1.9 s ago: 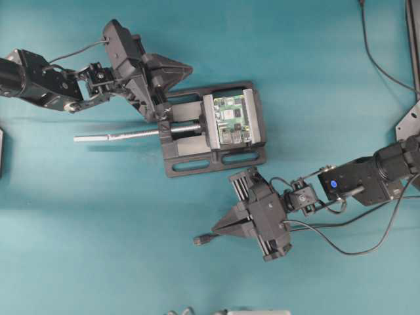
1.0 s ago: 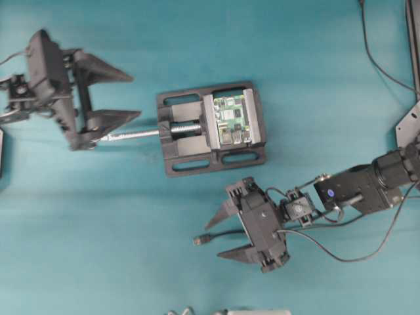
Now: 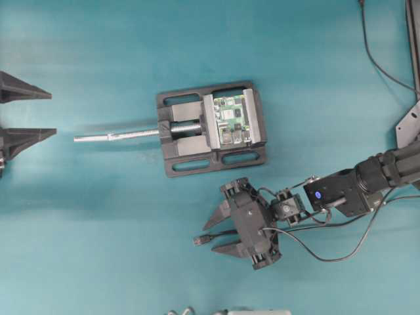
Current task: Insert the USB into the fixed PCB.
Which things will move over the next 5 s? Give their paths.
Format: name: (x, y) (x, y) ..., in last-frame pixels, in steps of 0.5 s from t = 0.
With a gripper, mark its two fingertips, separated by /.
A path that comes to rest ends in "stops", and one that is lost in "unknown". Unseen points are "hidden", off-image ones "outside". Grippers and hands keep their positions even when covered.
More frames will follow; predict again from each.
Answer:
black USB cable plug: (203, 240) (202, 239) (201, 238) (205, 232) (221, 205) (235, 182) (248, 174) (249, 174) (251, 166) (252, 157) (252, 153)
robot's right gripper: (219, 255)/(208, 229) (215, 246)/(209, 229) (216, 245)/(212, 234) (212, 239)/(209, 227) (225, 218)/(228, 206) (244, 184)/(253, 176) (253, 180)/(264, 176) (254, 181)/(265, 177) (256, 174)/(268, 171) (258, 163)/(270, 160) (257, 156)/(269, 153)

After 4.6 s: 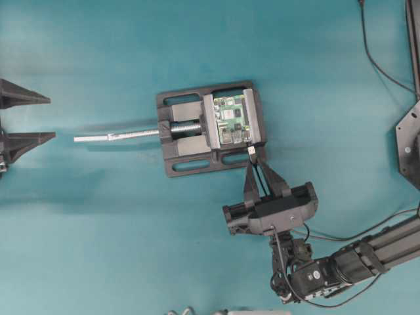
black USB cable plug: (253, 155) (251, 153) (250, 150) (249, 149) (250, 149) (250, 148) (250, 147) (249, 147) stops
robot's right gripper: (258, 162)/(270, 159) (257, 155)/(268, 152) (253, 157)/(265, 154) (254, 156)/(266, 153) (254, 156)/(266, 152) (254, 154)/(266, 151) (255, 152)/(267, 149) (253, 149)/(264, 146) (248, 150)/(260, 146) (248, 148)/(260, 145) (249, 141)/(261, 138)

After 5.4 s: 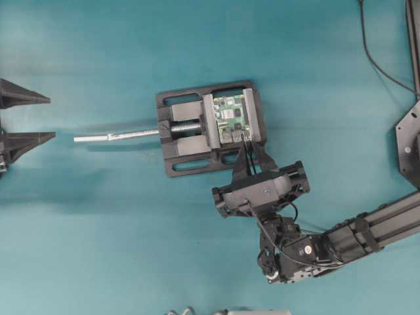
robot's right gripper: (249, 140)/(261, 137) (249, 134)/(261, 131) (248, 129)/(260, 126) (249, 134)/(261, 131) (243, 141)/(266, 136) (258, 144)/(281, 137) (281, 145)/(301, 131) (292, 126)/(304, 105) (314, 88)/(323, 66) (343, 100)/(351, 78) (347, 105)/(352, 85)

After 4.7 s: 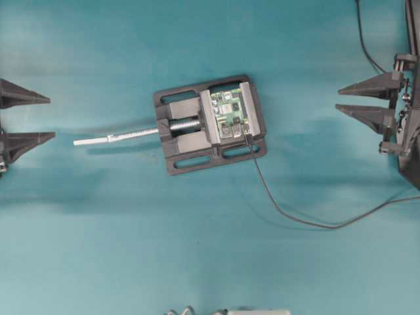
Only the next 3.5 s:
robot's right gripper: (346, 104)/(352, 83) (347, 105)/(353, 84) (345, 120)/(349, 99) (344, 137)/(345, 117) (344, 133)/(345, 112) stops

